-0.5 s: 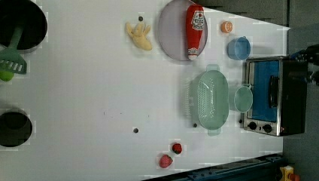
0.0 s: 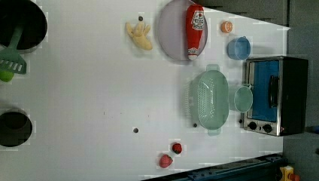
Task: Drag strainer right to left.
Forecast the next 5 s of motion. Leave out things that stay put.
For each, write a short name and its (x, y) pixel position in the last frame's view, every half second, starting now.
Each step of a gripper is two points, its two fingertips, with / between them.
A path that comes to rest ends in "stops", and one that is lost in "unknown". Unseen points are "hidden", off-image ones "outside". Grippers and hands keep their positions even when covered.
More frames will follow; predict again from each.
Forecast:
green oval strainer: (209, 100) (209, 100) (209, 100) (209, 100) (208, 99) (204, 99) (198, 99) (190, 99) (175, 99) (159, 99) (144, 99)
black robot gripper: outside outside outside (206, 86)/(210, 107) (199, 89)/(201, 110) (193, 90)/(194, 113) (186, 90)/(188, 114) (178, 90)/(180, 115) (160, 89)/(163, 115) (142, 89)/(145, 115) (125, 88)/(129, 115)

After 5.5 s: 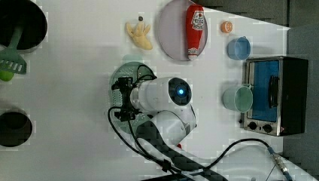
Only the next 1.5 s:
green oval strainer: (133, 98) (127, 99) (124, 99) (124, 99)
black robot gripper: (111, 87)/(114, 115) (104, 87)/(106, 115) (118, 81)/(124, 109) (150, 70)/(162, 97)

